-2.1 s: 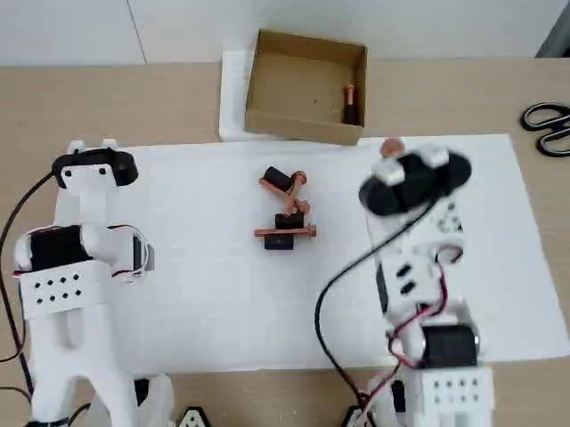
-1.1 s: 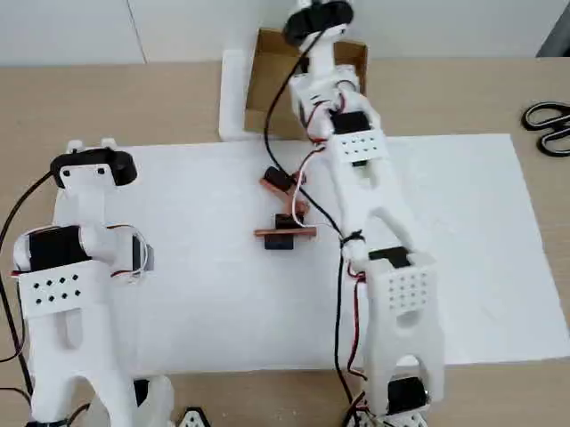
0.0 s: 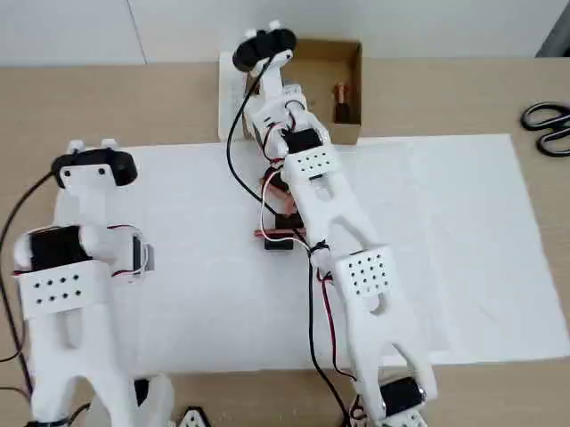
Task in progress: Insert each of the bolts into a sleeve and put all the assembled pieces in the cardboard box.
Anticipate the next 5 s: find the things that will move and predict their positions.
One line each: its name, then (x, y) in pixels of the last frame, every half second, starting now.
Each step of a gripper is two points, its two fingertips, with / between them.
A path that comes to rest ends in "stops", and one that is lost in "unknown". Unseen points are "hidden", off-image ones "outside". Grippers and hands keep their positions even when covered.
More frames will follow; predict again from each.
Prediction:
left gripper: (125, 260)/(150, 258) (125, 260)/(150, 258) (125, 260)/(150, 258) (125, 260)/(150, 258) (125, 260)/(150, 258) (125, 260)/(150, 258) (167, 227)/(192, 228) (220, 187)/(246, 191) (266, 166)/(292, 172) (280, 178)/(305, 185) (281, 185)/(306, 190)
right gripper: (251, 108)/(276, 97) (272, 98)/(300, 91) (336, 93)/(366, 92) (352, 123)/(382, 124) (312, 158)/(339, 154) (276, 176)/(302, 169) (323, 178)/(349, 176) (390, 178)/(417, 182) (433, 186)/(460, 195) (430, 196)/(456, 205) (429, 197)/(455, 206)

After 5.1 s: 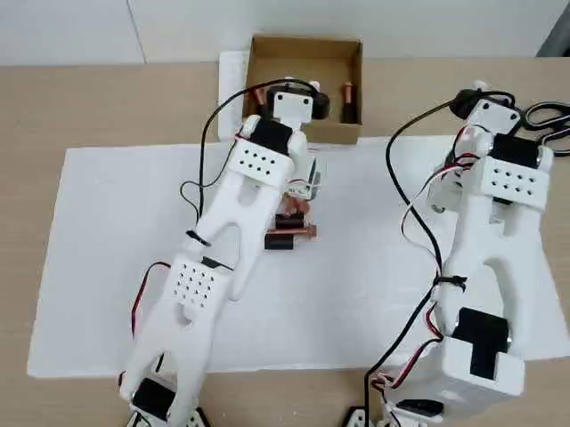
copper bolt: (295, 192) (294, 194) (292, 193) (277, 183) (258, 172) (240, 161) (221, 183) (202, 213) (189, 239) (185, 261) (181, 283)
copper bolt: (285, 196) (281, 198) (276, 203) stops
left gripper: (281, 186)/(305, 191) (285, 190)/(305, 195) (287, 191)/(298, 194) (272, 181)/(282, 184) (254, 169)/(263, 172) (235, 157)/(245, 159) (216, 177)/(226, 178) (196, 204)/(207, 204) (182, 228)/(195, 228) (175, 246)/(193, 248) (168, 265)/(191, 268)
right gripper: (429, 197)/(455, 206) (429, 197)/(455, 206) (429, 197)/(455, 206) (429, 197)/(455, 206) (429, 197)/(455, 206) (429, 197)/(455, 206) (427, 194)/(453, 204) (424, 191)/(450, 200) stops

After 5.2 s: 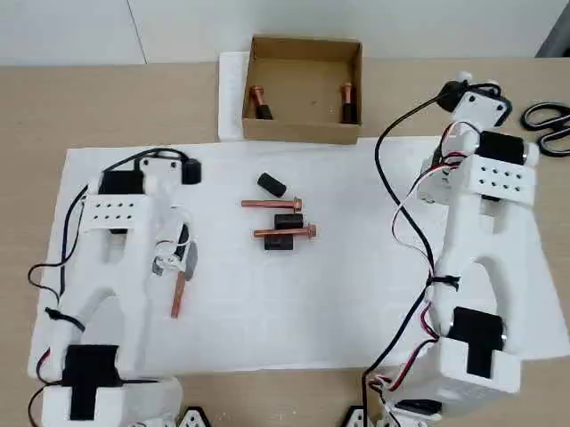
copper bolt: (179, 292) (179, 292) (179, 292) (179, 292) (179, 292) (179, 292) (159, 259) (113, 257) stops
left gripper: (166, 272)/(190, 276) (166, 271)/(190, 275) (168, 272)/(191, 275) (172, 273)/(191, 276) (175, 273)/(190, 276) (175, 274)/(185, 275) (155, 240)/(165, 240) (105, 239)/(115, 237) stops
right gripper: (422, 187)/(448, 197) (422, 187)/(448, 197) (422, 187)/(448, 197) (422, 187)/(448, 197) (422, 187)/(448, 197) (422, 187)/(448, 197) (378, 183)/(405, 183) (299, 168)/(323, 156) (266, 177)/(286, 161) (265, 183)/(285, 167) (263, 190)/(284, 174)

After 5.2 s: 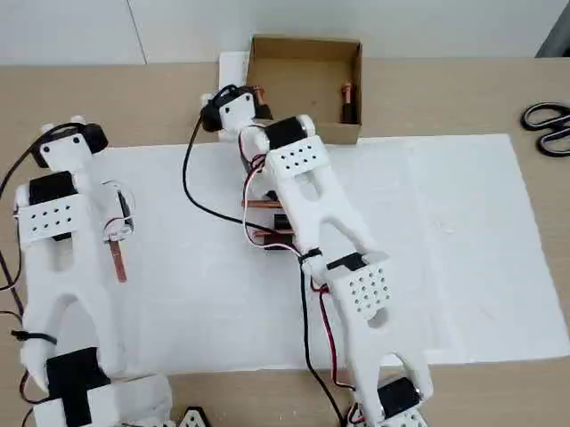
copper bolt: (116, 254) (116, 254) (116, 254) (130, 254) (143, 257) (156, 239) (191, 213) (202, 180) (219, 155) (236, 141) (251, 162)
black sleeve: (272, 185) hidden hidden hidden hidden hidden (397, 173) (352, 195) (327, 211) (303, 224) (291, 229)
left gripper: (108, 237)/(118, 235) (108, 237)/(118, 235) (108, 237)/(118, 235) (122, 236)/(132, 235) (137, 237)/(147, 237) (150, 220)/(160, 219) (186, 192)/(198, 192) (197, 165)/(209, 166) (212, 147)/(226, 148) (227, 136)/(243, 137) (243, 155)/(259, 156)
right gripper: (263, 193)/(283, 176) (264, 194)/(279, 181) (268, 178)/(281, 167) (300, 131)/(317, 121) (355, 132)/(378, 122) (388, 165)/(413, 155) (385, 173)/(408, 166) (339, 193)/(362, 187) (315, 210)/(336, 202) (292, 225)/(312, 215) (279, 230)/(299, 219)

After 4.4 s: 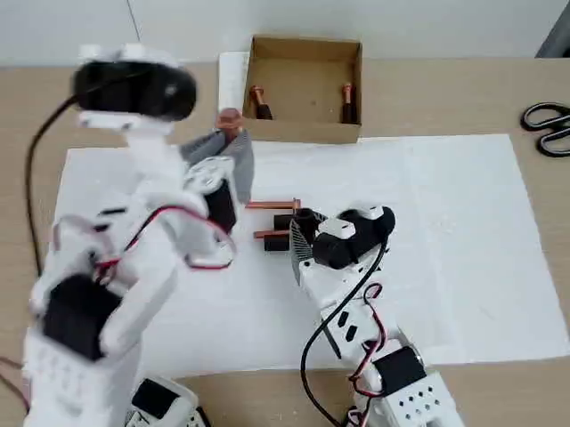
copper bolt: (232, 135) (249, 162) (260, 160) (273, 170) (275, 173) (276, 179) (276, 181) (276, 184) (277, 182) (276, 183) (275, 186)
black sleeve: (306, 223) (290, 229) stops
left gripper: (224, 132)/(240, 133) (241, 156)/(256, 157) (252, 153)/(268, 154) (265, 163)/(281, 164) (266, 165)/(283, 166) (264, 170)/(280, 170) (264, 172)/(280, 172) (264, 175)/(280, 174) (265, 172)/(281, 171) (264, 175)/(280, 174) (264, 178)/(280, 177)
right gripper: (295, 223)/(315, 214) (279, 230)/(299, 219) stops

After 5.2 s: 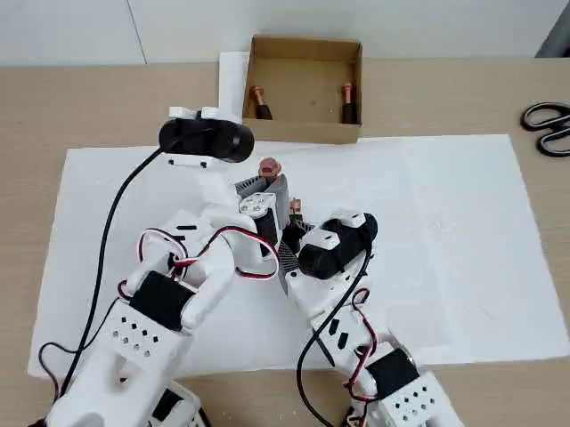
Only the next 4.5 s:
copper bolt: (274, 187) (274, 190) (274, 193) (278, 200) (283, 204) (283, 207) (282, 212) (282, 218) (294, 208) (324, 175)
black sleeve: (290, 232) (289, 233) (287, 233) (286, 233) hidden hidden hidden hidden (296, 218) (325, 185)
left gripper: (265, 179)/(281, 178) (265, 182)/(280, 182) (265, 186)/(280, 186) (270, 194)/(285, 195) (274, 199)/(291, 201) (270, 201)/(302, 205) (256, 195)/(293, 202) (241, 186)/(279, 197) (210, 189)/(247, 199) (155, 208)/(187, 211)
right gripper: (280, 234)/(299, 222) (278, 234)/(297, 220) (276, 234)/(294, 218) (276, 234)/(294, 216) (278, 234)/(297, 215) (276, 234)/(295, 216) (274, 233)/(293, 216) (273, 233)/(293, 217) (283, 218)/(304, 204) (312, 181)/(335, 172)

